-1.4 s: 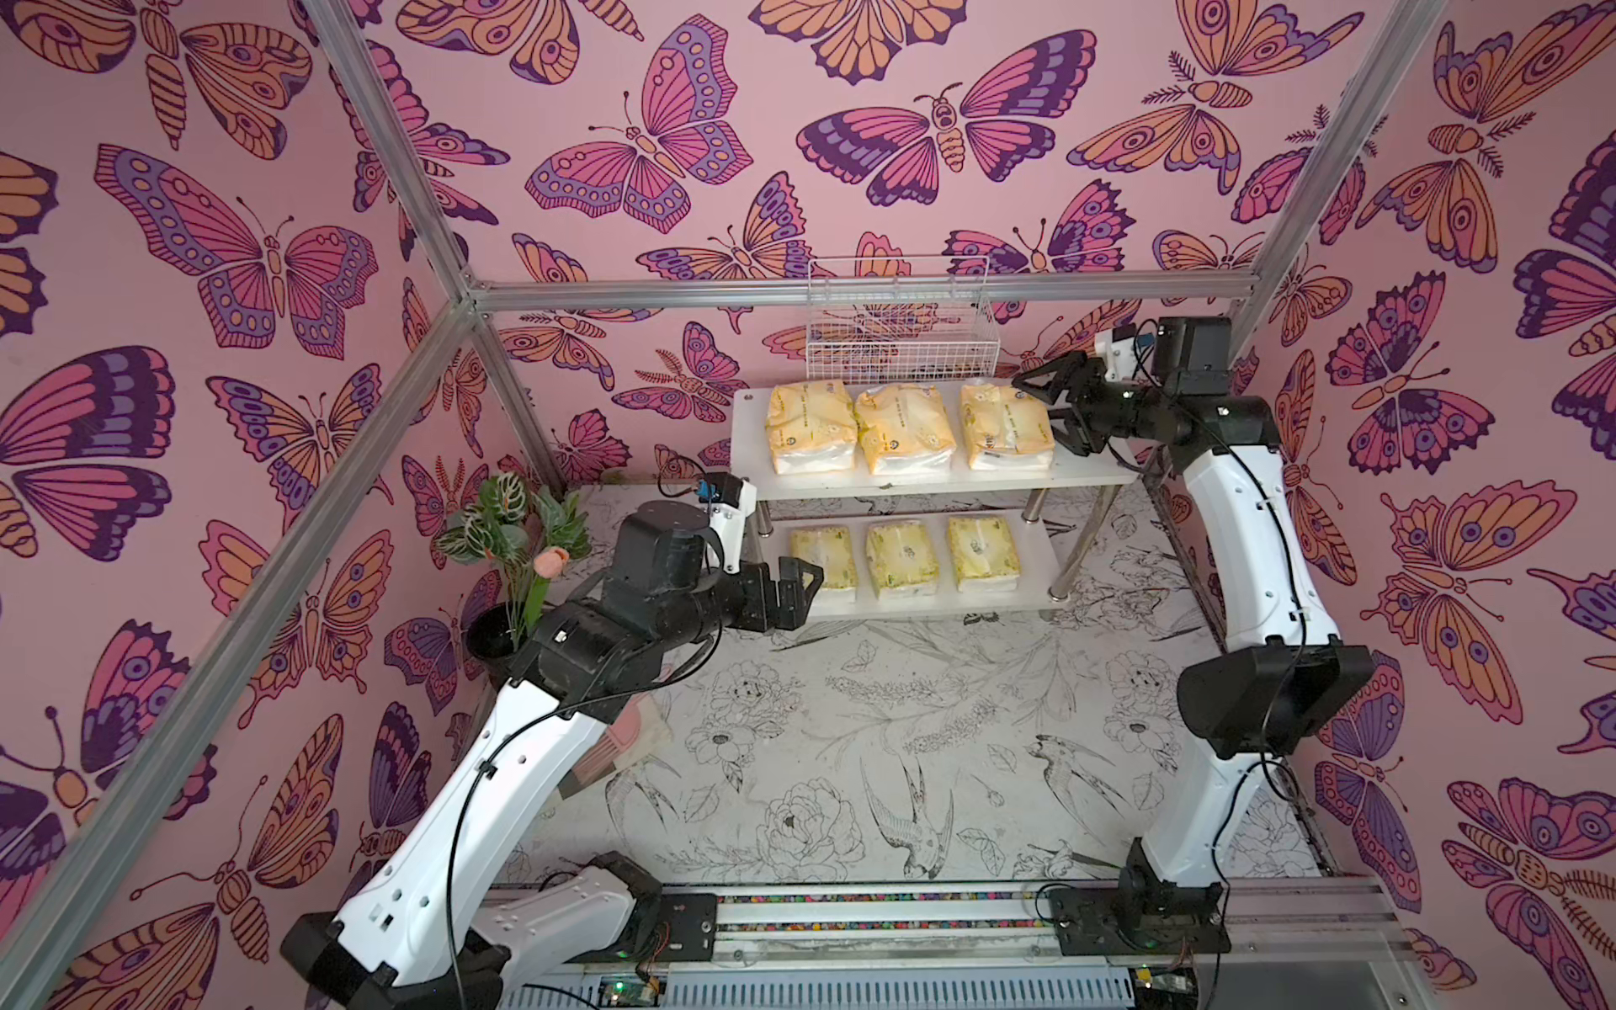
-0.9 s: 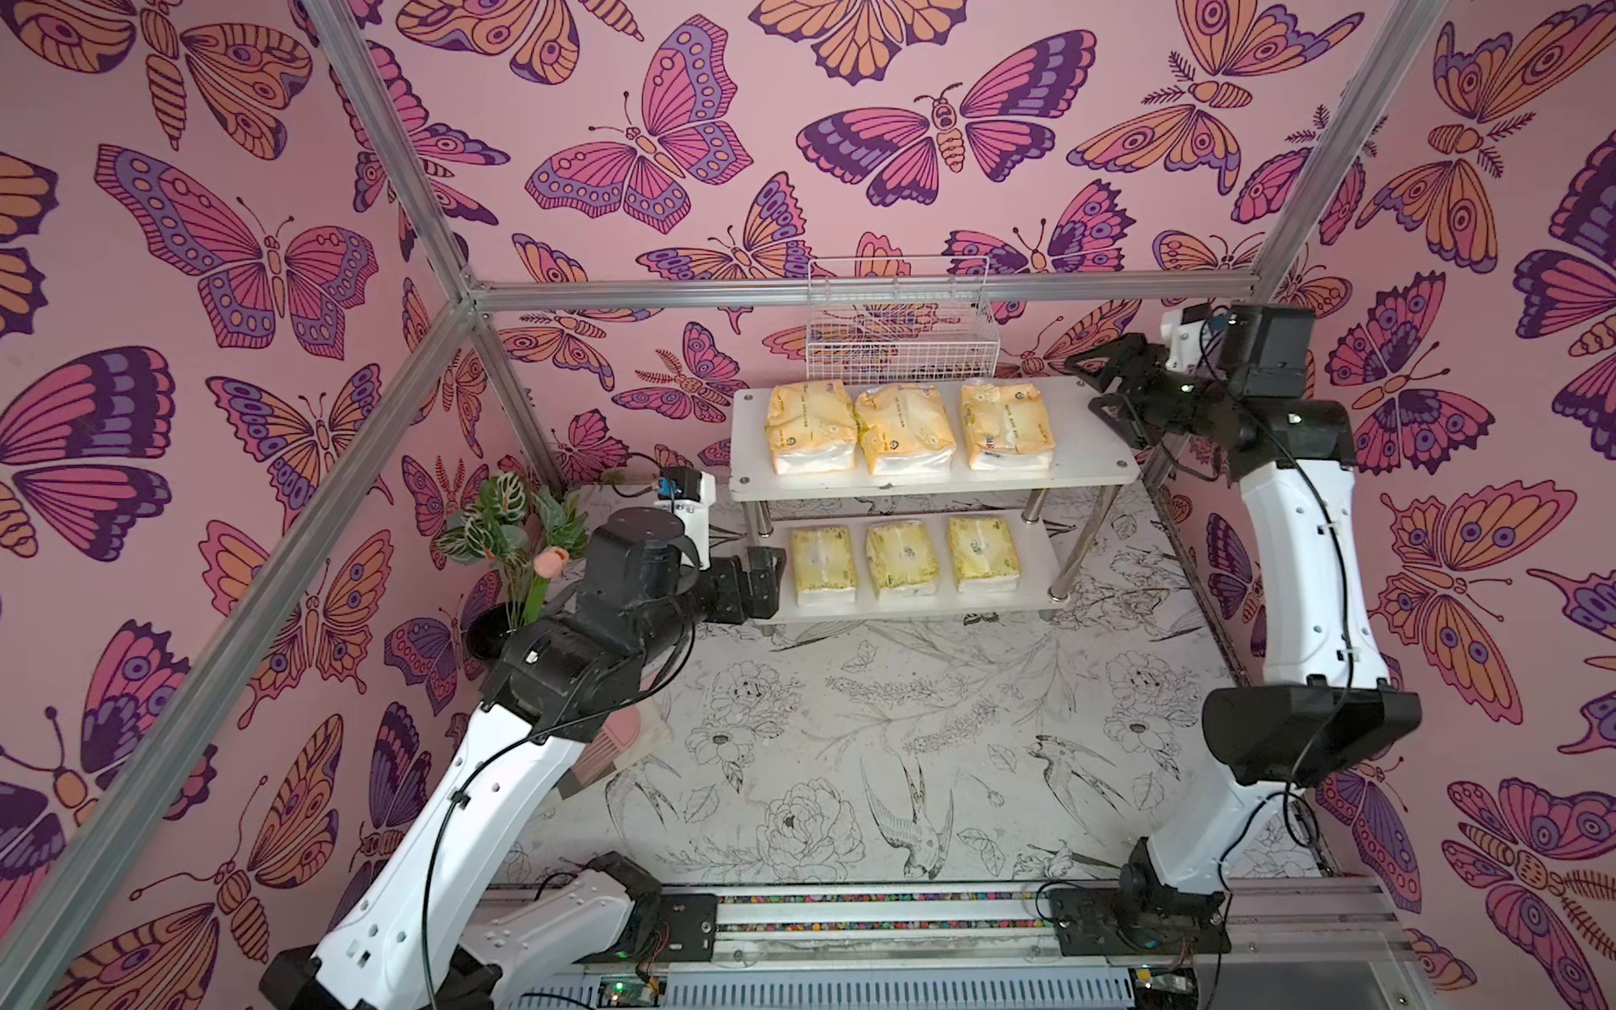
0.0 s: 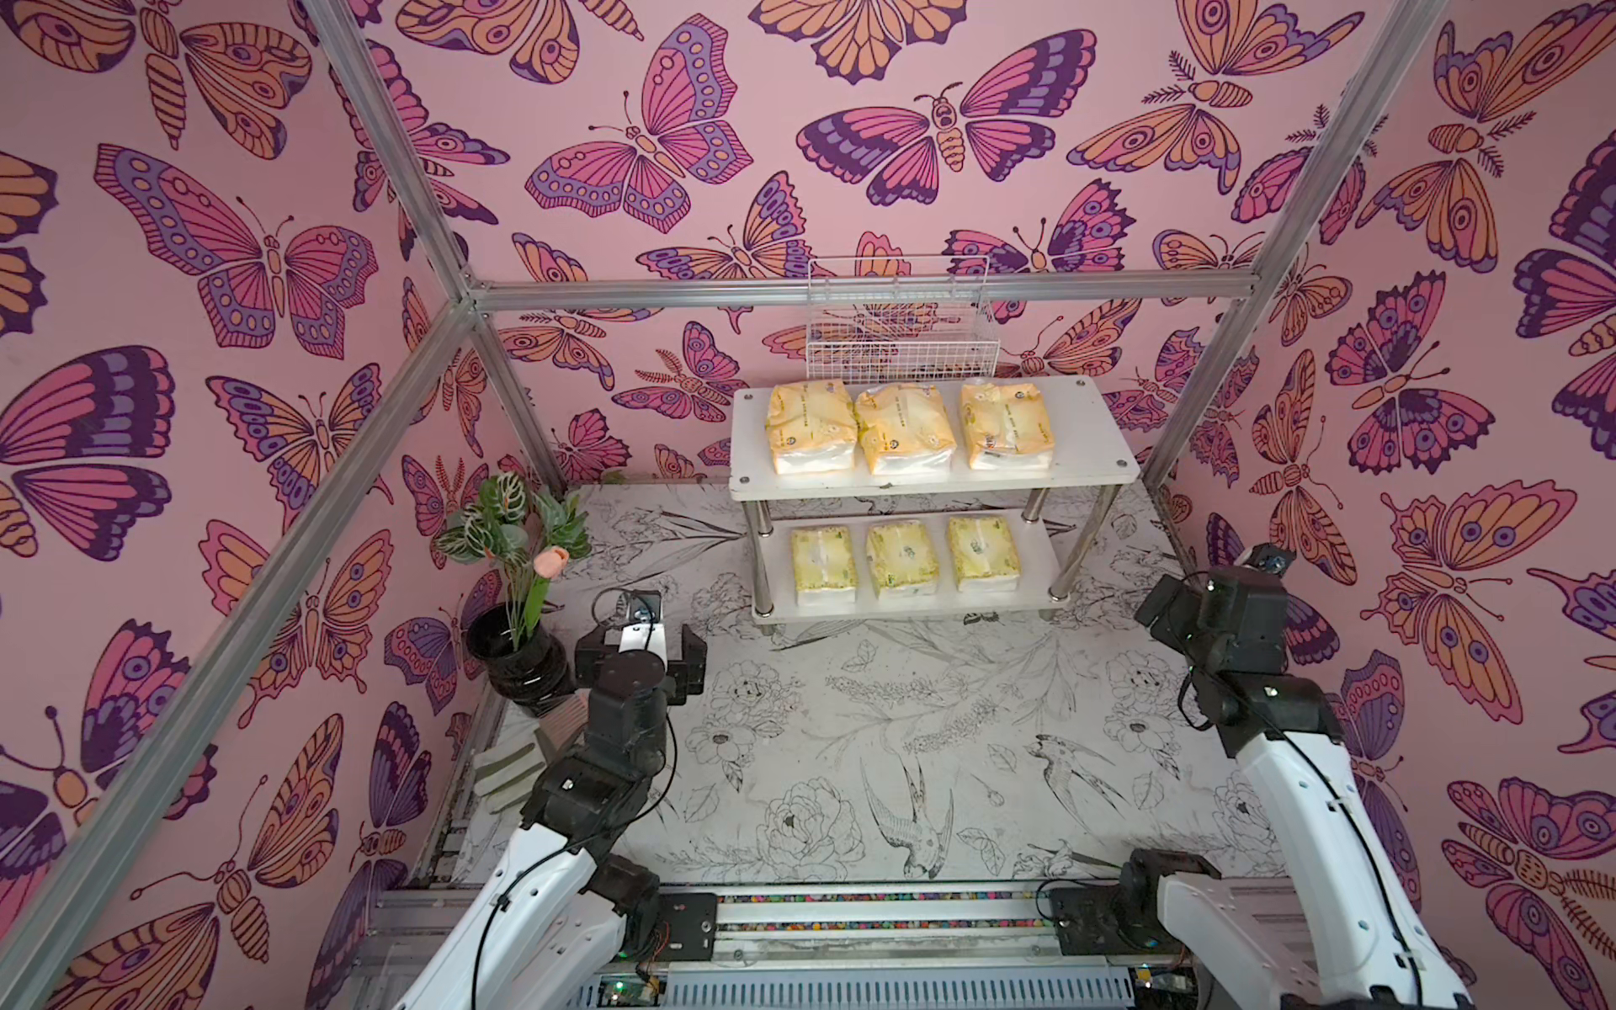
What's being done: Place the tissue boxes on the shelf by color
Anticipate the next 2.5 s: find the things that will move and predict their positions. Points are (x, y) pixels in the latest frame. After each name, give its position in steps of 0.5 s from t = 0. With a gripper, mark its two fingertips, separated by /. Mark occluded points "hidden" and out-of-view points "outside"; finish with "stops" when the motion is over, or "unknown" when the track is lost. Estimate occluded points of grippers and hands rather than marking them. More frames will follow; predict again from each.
robot's left gripper: (603, 625)/(682, 627) (595, 630)/(667, 627) (623, 638)/(688, 633) (634, 628)/(696, 625) stops
robot's right gripper: (1162, 589)/(1235, 629) (1124, 639)/(1191, 671) (1087, 616)/(1154, 634) (1073, 616)/(1139, 628) stops

